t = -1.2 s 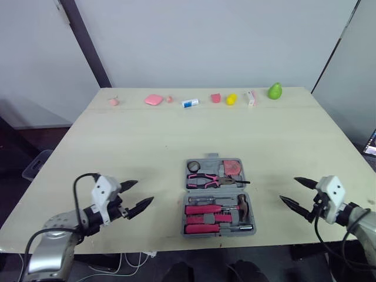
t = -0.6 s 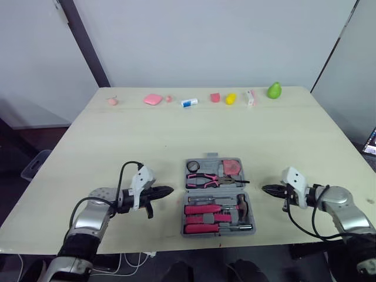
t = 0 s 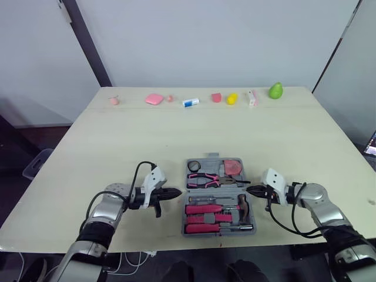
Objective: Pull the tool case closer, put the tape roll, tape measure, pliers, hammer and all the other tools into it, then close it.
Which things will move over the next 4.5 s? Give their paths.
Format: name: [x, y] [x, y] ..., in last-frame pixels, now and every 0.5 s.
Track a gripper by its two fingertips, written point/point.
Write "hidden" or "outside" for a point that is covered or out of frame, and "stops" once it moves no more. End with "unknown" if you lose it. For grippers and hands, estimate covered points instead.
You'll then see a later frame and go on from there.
grey tool case: [217, 197] [217, 197] [217, 200] [217, 202] [217, 204] [217, 204] [217, 204] [217, 204] [215, 202] [216, 214]
left gripper: [182, 192]/[182, 193] [189, 191]/[189, 192] [190, 192]/[190, 193] [189, 195]/[189, 196] [188, 197]/[188, 198] [188, 200]/[188, 202] [203, 217]/[203, 220] [206, 219]/[206, 221] [202, 220]/[202, 222] [169, 216]/[169, 218]
right gripper: [246, 189]/[246, 190] [242, 189]/[242, 190] [243, 193]/[243, 194] [243, 195]/[243, 196] [247, 191]/[245, 194] [256, 170]/[248, 180] [237, 172]/[235, 175] [229, 173]/[226, 175] [228, 167]/[225, 169] [235, 182]/[236, 196]

